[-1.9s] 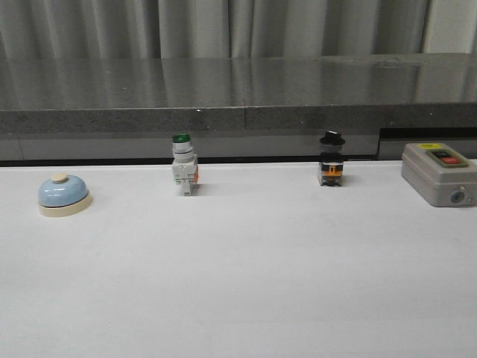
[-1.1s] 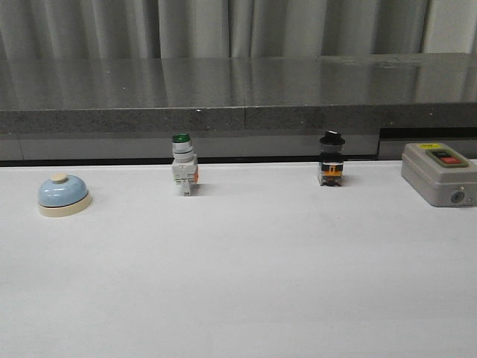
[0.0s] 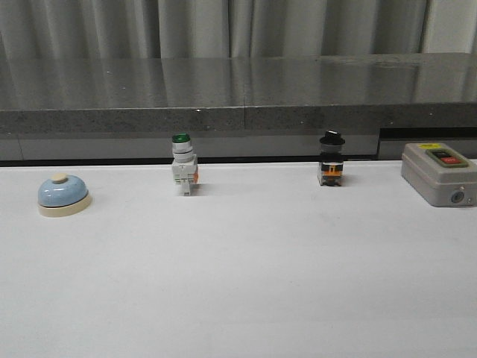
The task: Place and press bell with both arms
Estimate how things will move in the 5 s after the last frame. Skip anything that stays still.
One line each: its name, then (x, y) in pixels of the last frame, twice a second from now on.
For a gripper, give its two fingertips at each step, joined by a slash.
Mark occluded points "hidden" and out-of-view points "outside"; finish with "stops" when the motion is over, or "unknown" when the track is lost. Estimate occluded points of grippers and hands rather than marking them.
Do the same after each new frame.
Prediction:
blue bell with cream base: (64, 195) (64, 195) (64, 195) (64, 195) (64, 195) (64, 195) (64, 194) (99, 188) (186, 214) (213, 232) (215, 235)
robot's left gripper: outside outside outside/(35, 112) (43, 162)/(85, 163) (50, 189)/(91, 189) (45, 196)/(86, 196) (48, 197)/(81, 197) (75, 184)/(108, 186) (181, 207)/(213, 217) (203, 220)/(239, 234) (218, 174)/(234, 179)

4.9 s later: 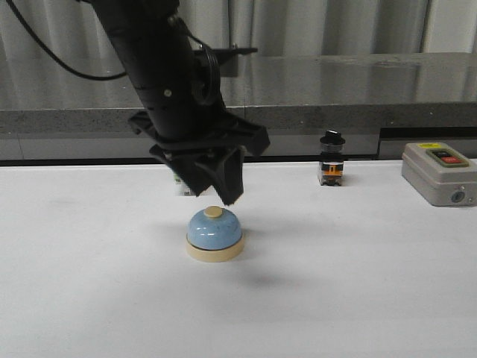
robot's left gripper: (212, 198)/(238, 207) (141, 54)/(141, 54) outside outside stops
robot's right gripper: outside outside outside outside outside outside outside outside outside outside (345, 147)/(345, 147)

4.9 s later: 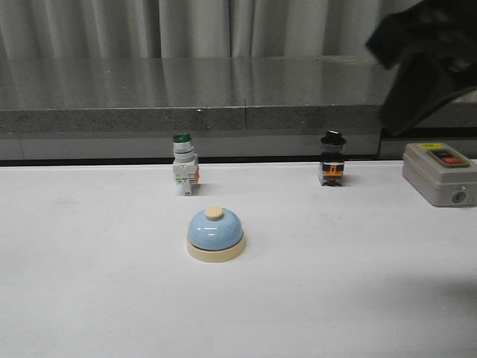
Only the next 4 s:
robot's right gripper: (388, 132)/(388, 132) (233, 186)/(233, 186) (203, 214)/(203, 214) (215, 153)/(215, 153) (379, 116)/(379, 116) outside outside stops

